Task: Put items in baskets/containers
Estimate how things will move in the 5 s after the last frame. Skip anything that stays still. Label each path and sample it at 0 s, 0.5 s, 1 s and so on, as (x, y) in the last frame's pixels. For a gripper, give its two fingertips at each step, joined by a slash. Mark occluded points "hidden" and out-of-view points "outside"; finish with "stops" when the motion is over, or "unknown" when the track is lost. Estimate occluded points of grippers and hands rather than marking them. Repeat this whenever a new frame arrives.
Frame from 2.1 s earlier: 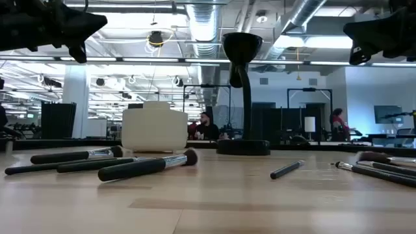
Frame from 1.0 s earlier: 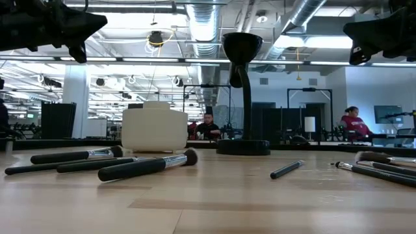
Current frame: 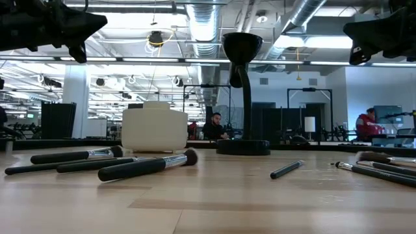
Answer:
thick black makeup brush: (77, 155) (77, 155) (77, 155) (77, 155) (77, 155) (77, 155) (77, 155) (77, 155) (77, 155) (93, 120) (108, 86)
robot's left gripper: (106, 21)/(105, 20) (106, 21)/(105, 20) (106, 20)/(105, 19) (110, 22)/(109, 19) (135, 49)/(135, 41) (121, 101)/(120, 93) (98, 146)/(99, 142) (106, 146)/(108, 141) (115, 155)/(118, 151) (118, 158)/(118, 157) (138, 92)/(139, 91)
robot's right gripper: (344, 30)/(344, 30) (344, 30)/(344, 30) (344, 30)/(344, 30) (344, 30)/(344, 30) (346, 8)/(346, 8) (324, 40)/(321, 46) (321, 21)/(316, 33) (317, 25)/(314, 35) (314, 29)/(312, 38) stops

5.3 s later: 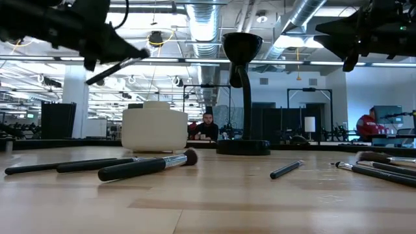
thick black makeup brush: (116, 68) (147, 74) (163, 98) (152, 112) (149, 119) stops
large fluffy fan brush: (399, 161) (399, 161) (399, 161) (399, 161) (399, 161) (399, 161) (399, 161) (394, 158) (384, 151) (295, 72) (221, 23)
robot's left gripper: (142, 54)/(142, 53) (169, 54)/(169, 54) (179, 87)/(179, 87) (179, 89)/(180, 89) (174, 48)/(176, 45) (167, 44)/(168, 40) (167, 44)/(168, 40) (167, 44)/(168, 40) (167, 44)/(168, 40) (165, 31)/(162, 24) (160, 14)/(156, 6)
robot's right gripper: (314, 28)/(312, 37) (314, 22)/(312, 31) (313, 22)/(311, 31) (314, 20)/(311, 29) (290, 26)/(287, 38) (296, 54)/(298, 65) (393, 129)/(403, 132) (398, 169)/(410, 168) (372, 154)/(376, 154) (274, 66)/(277, 67) (207, 11)/(209, 13)

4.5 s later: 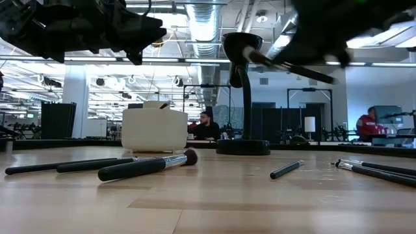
large fluffy fan brush: (289, 66) (216, 19) (177, 65) (162, 93) (160, 98) (159, 104) (158, 110) (157, 116) stops
robot's left gripper: (165, 31)/(162, 24) (158, 10)/(154, 3) outside outside outside (144, 0)/outside outside outside outside (149, 5)/outside (148, 2)/outside
robot's right gripper: (268, 63)/(271, 64) (204, 9)/(206, 11) (169, 56)/(171, 57) (155, 83)/(158, 84) (154, 88)/(161, 90) (145, 65)/(157, 69) (164, 42)/(176, 41) (264, 26)/(274, 32) (326, 93)/(341, 92) (369, 109)/(390, 116) (363, 124)/(382, 128)

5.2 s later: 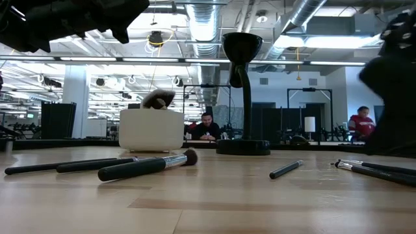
slim black makeup brush: (384, 167) (384, 167) (384, 167) (384, 167) (383, 168) (382, 156) (327, 57) (258, 21) (207, 13) (187, 15) (177, 12)
robot's left gripper: (148, 2)/outside (148, 2)/outside (148, 1)/outside (148, 1)/outside (148, 1)/outside (150, 6)/outside (152, 15)/(147, 6) (147, 13)/(140, 2) (155, 10)/outside (153, 2)/outside outside
robot's right gripper: (367, 150)/(386, 150) (372, 159)/(393, 158) (360, 130)/(374, 134) (371, 137)/(382, 136) (359, 175)/(369, 172) (356, 155)/(357, 155) (288, 62)/(288, 62) (222, 18)/(223, 19) (176, 8)/(177, 8) (151, 10)/(151, 10) (150, 8)/(151, 9)

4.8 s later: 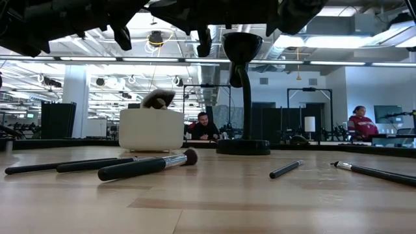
slim black makeup brush: (176, 16) (179, 8) (180, 3) (180, 3) (179, 5) (174, 31) (157, 62) (141, 77) (133, 84) (128, 99) (130, 114)
robot's left gripper: outside outside outside outside outside outside (155, 41)/(156, 40) (139, 67)/(139, 67) (129, 58)/(130, 58) (133, 86)/(135, 86) (133, 78)/(138, 77)
robot's right gripper: (150, 9)/(150, 10) outside outside outside outside outside outside/(185, 8) (173, 6)/(183, 21) (173, 6)/(183, 21) (173, 5)/(183, 21) (199, 45)/(210, 60)

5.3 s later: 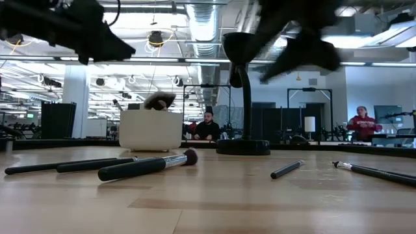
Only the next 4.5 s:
black eyeshadow brush: (380, 174) (375, 172) (372, 171) (369, 171) (365, 170) (367, 170) stops
robot's left gripper: (130, 55)/(134, 51) (129, 46)/(131, 41) stops
robot's right gripper: (248, 63)/(263, 80) (355, 150)/(373, 152) (353, 170)/(364, 169) (353, 166)/(356, 166) (337, 162)/(337, 162) (317, 174)/(324, 172) (317, 145)/(322, 145) (322, 153)/(336, 150) (330, 163)/(342, 161) (332, 176)/(343, 173)

